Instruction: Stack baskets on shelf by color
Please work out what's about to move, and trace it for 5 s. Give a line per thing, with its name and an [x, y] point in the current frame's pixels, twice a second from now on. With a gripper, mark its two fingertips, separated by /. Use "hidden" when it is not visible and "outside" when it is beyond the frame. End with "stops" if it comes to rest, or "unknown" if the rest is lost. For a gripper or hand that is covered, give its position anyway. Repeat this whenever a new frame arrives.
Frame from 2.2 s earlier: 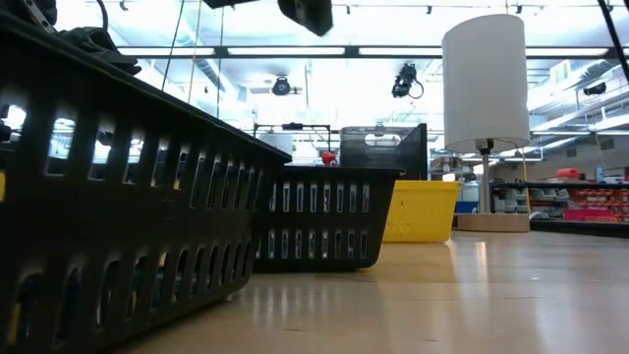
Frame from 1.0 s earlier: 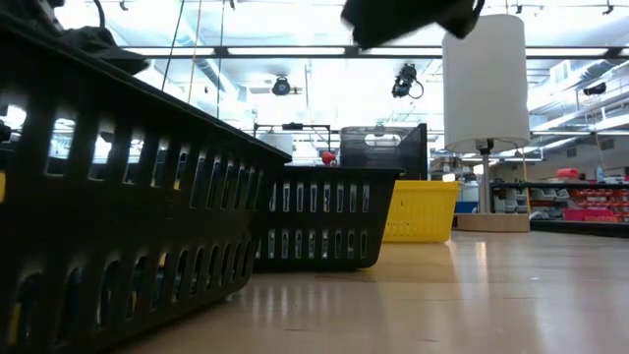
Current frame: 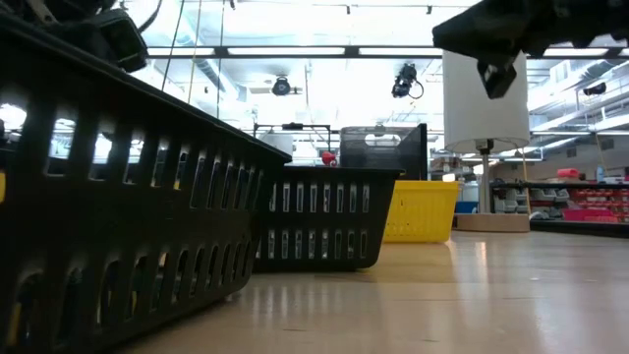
yellow plastic basket: [84, 236] [84, 236] [84, 236] [84, 235] [84, 234] [189, 115] [337, 71] [367, 130] [360, 167] [329, 190] hidden
robot's left gripper: [132, 89]/[126, 78] [79, 72]/[45, 44] [45, 81]/outside [50, 168]/outside [51, 197]/[37, 196] [179, 93]/[179, 93] [359, 32]/[359, 32] [417, 87]/[418, 87] [378, 151]/[378, 151] [340, 168]/[341, 168] [305, 180]/[302, 182]
robot's right gripper: [431, 36]/[430, 42] [435, 52]/[434, 57] [433, 35]/[433, 40] [444, 1]/[442, 8] outside outside outside outside stops

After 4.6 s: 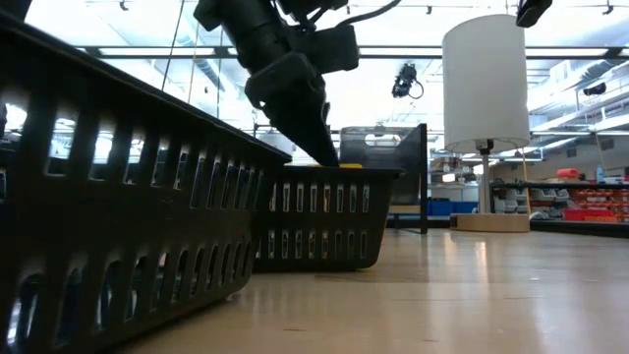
yellow plastic basket: hidden hidden hidden hidden [294, 155] [300, 164] [304, 181] stops
yellow plastic basket: [322, 195] hidden hidden hidden [293, 150] [299, 160] [304, 177] stops
robot's left gripper: [335, 167]/[334, 168] [306, 180]/[302, 182] [295, 185]/[289, 189] [286, 185]/[286, 186] [284, 140]/[283, 140] [292, 149]/[292, 149] [299, 167]/[299, 167] [306, 157]/[307, 158] [275, 90]/[266, 68] [84, 76]/[26, 42] outside

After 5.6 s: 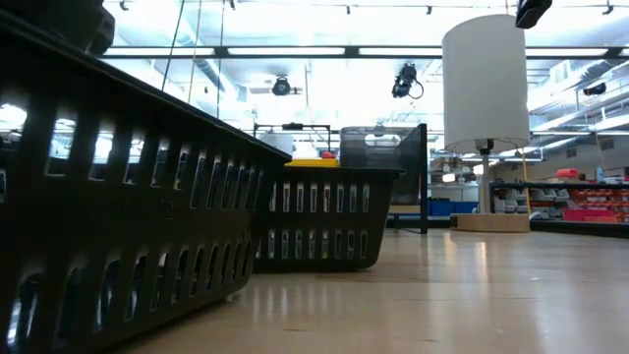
black plastic basket: [116, 197] [116, 197] [116, 197] [116, 197] [116, 197] [116, 197] [110, 197] [107, 197] [107, 197] [104, 196] [94, 148]
black plastic basket: hidden hidden hidden [226, 41] [247, 53] [269, 80] [292, 151] [295, 192] [294, 203] stops
robot's left gripper: outside outside outside [162, 78]/[161, 77] [285, 81]/[285, 80] [291, 109]/[291, 108] [292, 111]/[291, 108] [292, 115]/[287, 102] [189, 67]/[155, 23] [147, 143]/[102, 112] [87, 213]/[63, 208]

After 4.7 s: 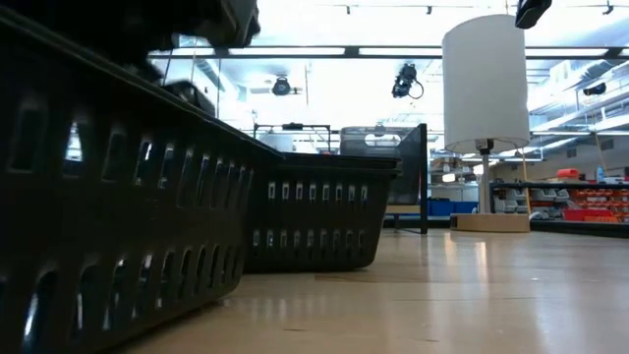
black plastic basket: [101, 196] [89, 116] [206, 67] [286, 81] [277, 163] [282, 191] [281, 191] [279, 192] [247, 181] [224, 158] [222, 157]
black plastic basket: [294, 216] [294, 216] [294, 216] [288, 216] [281, 216] [281, 216] [280, 216] [279, 216] [249, 202] [225, 173] [222, 165]
black plastic basket: [294, 203] [294, 203] [294, 203] [288, 203] [281, 204] [281, 204] [280, 204] [279, 204] [248, 191] [224, 165] [222, 161]
robot's left gripper: [119, 189]/[58, 166] [51, 188]/[47, 186] [212, 51]/[211, 50] [261, 120]/[261, 120] [252, 160]/[251, 155] [270, 158]/[269, 148] [282, 97]/[275, 59] [310, 166]/[307, 133] [236, 218]/[234, 219] [193, 172]/[192, 172] [207, 164]/[207, 164]

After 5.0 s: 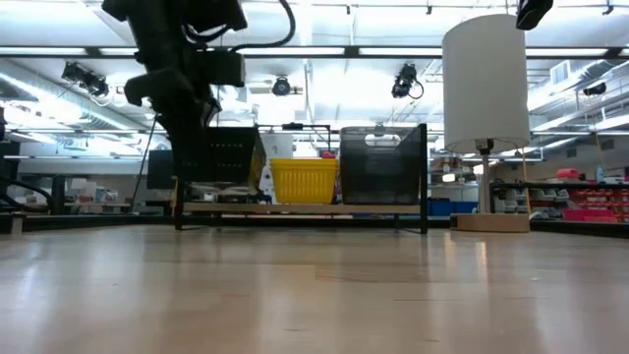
black plastic basket: [222, 157] [224, 165] [225, 180] stops
black plastic basket: [222, 165] [224, 171] [225, 185] stops
black plastic basket: [222, 161] [224, 168] [225, 182] stops
robot's left gripper: [207, 164]/[207, 164] [212, 173]/[211, 174] [219, 174]/[217, 175] [229, 141]/[227, 141] [218, 87]/[215, 78] [170, 49]/[168, 44] [139, 37]/[139, 37] [85, 38]/[85, 37] stops
robot's right gripper: outside outside outside outside [497, 2]/[497, 2] outside [505, 17]/[504, 17] [490, 46]/[490, 48] stops

